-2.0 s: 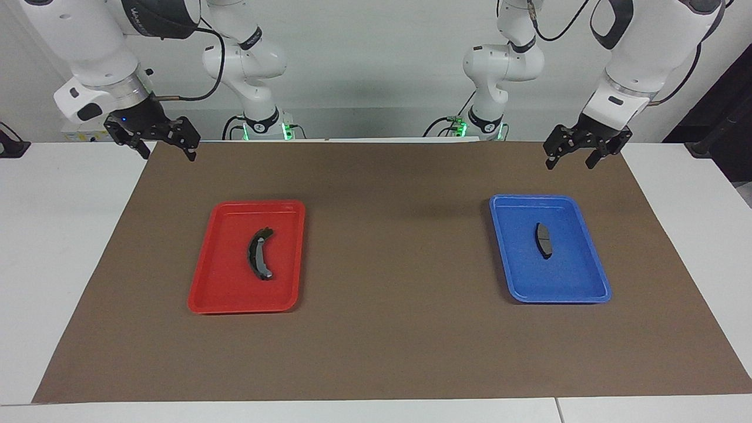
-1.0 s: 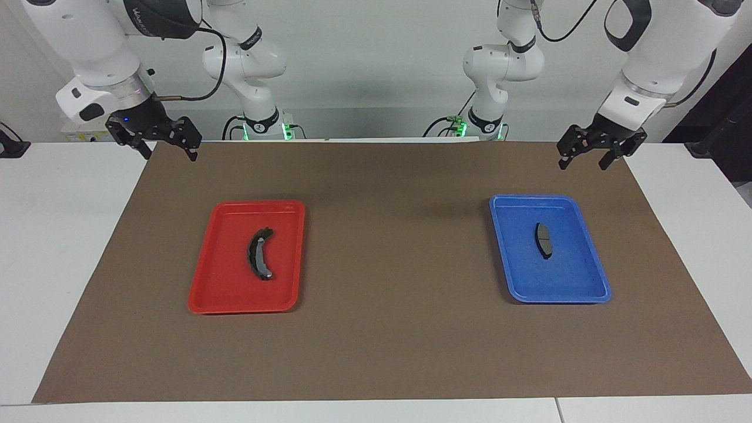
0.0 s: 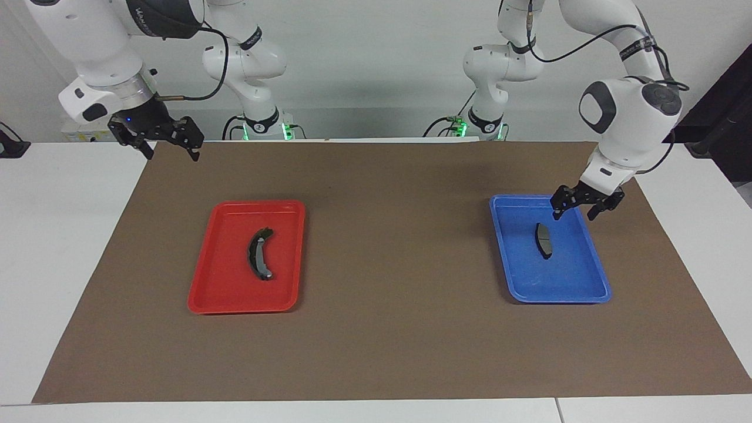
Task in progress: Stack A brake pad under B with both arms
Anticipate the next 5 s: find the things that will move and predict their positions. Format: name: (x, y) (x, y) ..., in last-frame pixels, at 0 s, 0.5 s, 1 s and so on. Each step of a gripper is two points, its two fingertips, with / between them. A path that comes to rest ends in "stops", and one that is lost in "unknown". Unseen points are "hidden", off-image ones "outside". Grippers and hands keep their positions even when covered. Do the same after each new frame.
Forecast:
small dark brake pad: (543, 240) (543, 240) (543, 240) (543, 240) (543, 240) (546, 237) (519, 217) (454, 196) (422, 207) (394, 215) (380, 232)
robot's left gripper: (559, 217)/(591, 217) (544, 233)/(574, 233) (534, 239)/(562, 239) (530, 240)/(555, 240) (534, 241)/(547, 241) (546, 236)/(561, 237) (510, 210)/(526, 210) (445, 190)/(460, 189) (410, 205)/(424, 204) (383, 215)/(396, 214) (372, 233)/(385, 232)

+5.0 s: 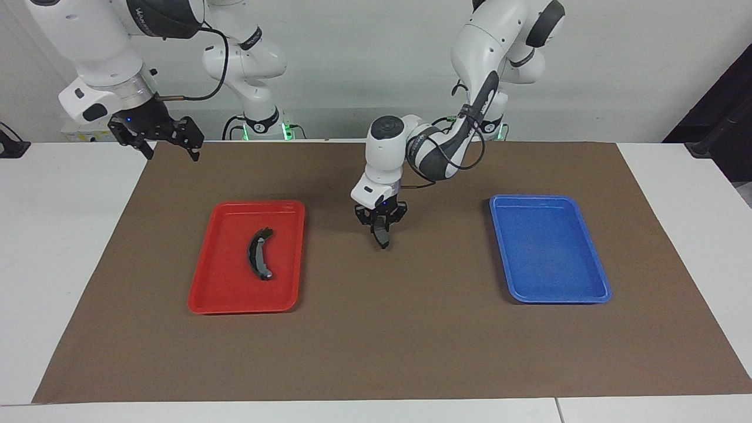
robot's left gripper: (372, 232)/(385, 231) (366, 233)/(378, 233) (365, 234)/(378, 233) (364, 235)/(378, 234) (361, 239)/(387, 237) (383, 226)/(418, 221) (474, 207)/(513, 204) (554, 187)/(594, 182) (558, 185)/(598, 181) stops
robot's right gripper: (152, 156)/(195, 158) (152, 156)/(195, 158) (153, 156)/(195, 158) (153, 156)/(195, 157) (154, 159)/(196, 160) (189, 199)/(229, 197) (220, 240)/(256, 235) (234, 251)/(266, 246) (241, 256)/(268, 251) (245, 254)/(268, 251) (249, 254)/(264, 251)

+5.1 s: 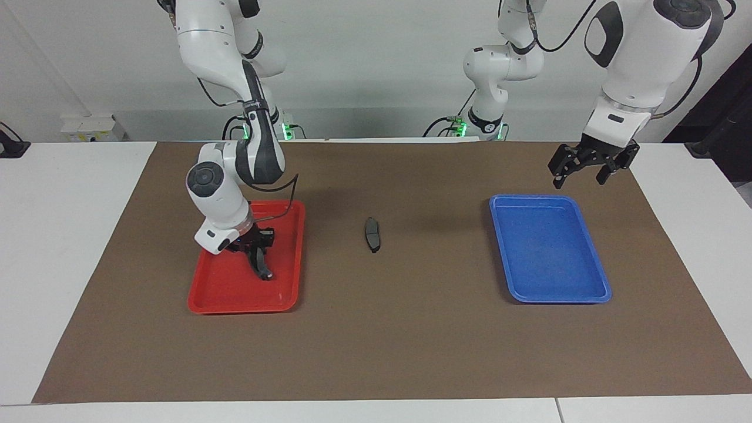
long curved brake shoe: (260, 254) (263, 253) (314, 246) (360, 242) (374, 239) stops
robot's right gripper: (250, 254)/(264, 251) (251, 253)/(265, 251) (309, 243)/(324, 240) (350, 246)/(364, 243) (359, 242)/(372, 239) (363, 237)/(377, 234) (363, 235)/(376, 233) (362, 234)/(375, 232) (360, 232)/(383, 228) (358, 231)/(388, 226) (335, 235)/(368, 232)

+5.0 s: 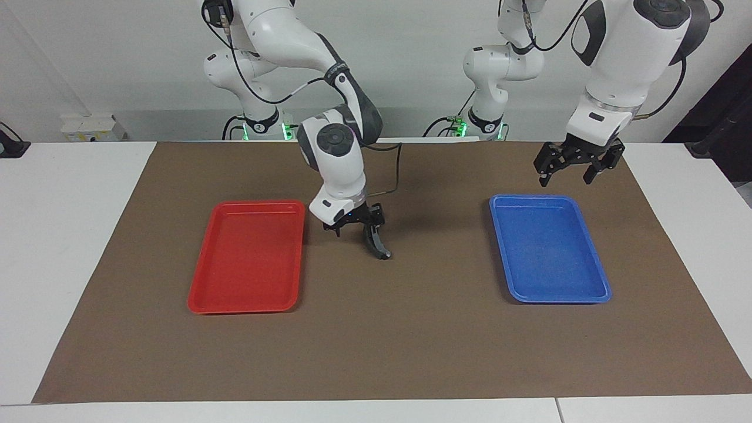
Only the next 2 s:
robot's right gripper: (340, 234)/(373, 231) (273, 220)/(309, 222) (191, 188)/(229, 189) (168, 169)/(208, 171) (155, 170)/(195, 174)

